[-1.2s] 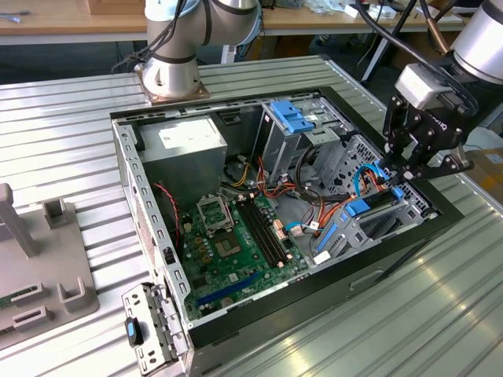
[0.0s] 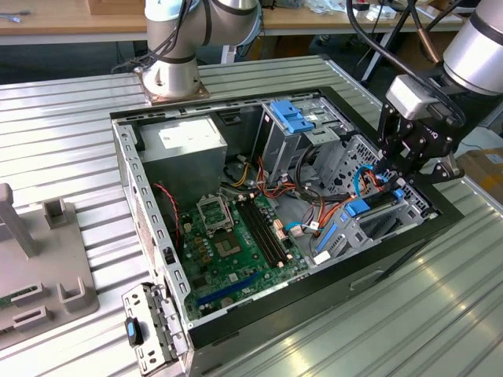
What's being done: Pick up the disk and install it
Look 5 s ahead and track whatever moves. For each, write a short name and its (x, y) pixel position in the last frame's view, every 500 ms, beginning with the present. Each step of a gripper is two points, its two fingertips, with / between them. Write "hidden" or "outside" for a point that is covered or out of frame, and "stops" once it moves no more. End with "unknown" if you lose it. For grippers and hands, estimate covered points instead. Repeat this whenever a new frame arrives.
black robot gripper: (376, 170)/(386, 188) (376, 173)/(384, 185) (377, 176)/(382, 182) (377, 178)/(381, 184) (377, 180)/(381, 187) (376, 183)/(380, 189) (376, 185)/(380, 191) (375, 187)/(378, 193) (373, 189)/(377, 195) stops

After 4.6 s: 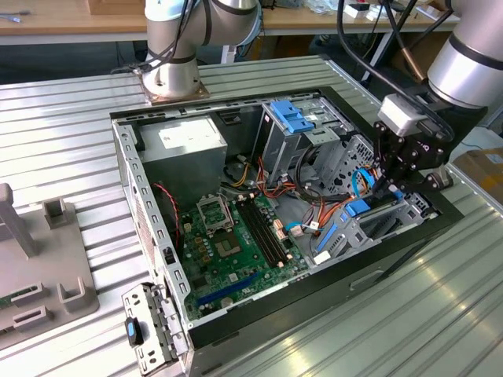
black robot gripper: (373, 190)/(376, 196) (372, 191)/(375, 197) (371, 192)/(375, 198) (370, 193)/(374, 200) (369, 194)/(374, 201) (367, 192)/(376, 204) (373, 184)/(383, 198) (380, 176)/(390, 191) (386, 168)/(396, 183) (380, 163)/(390, 178) (373, 159)/(384, 174)

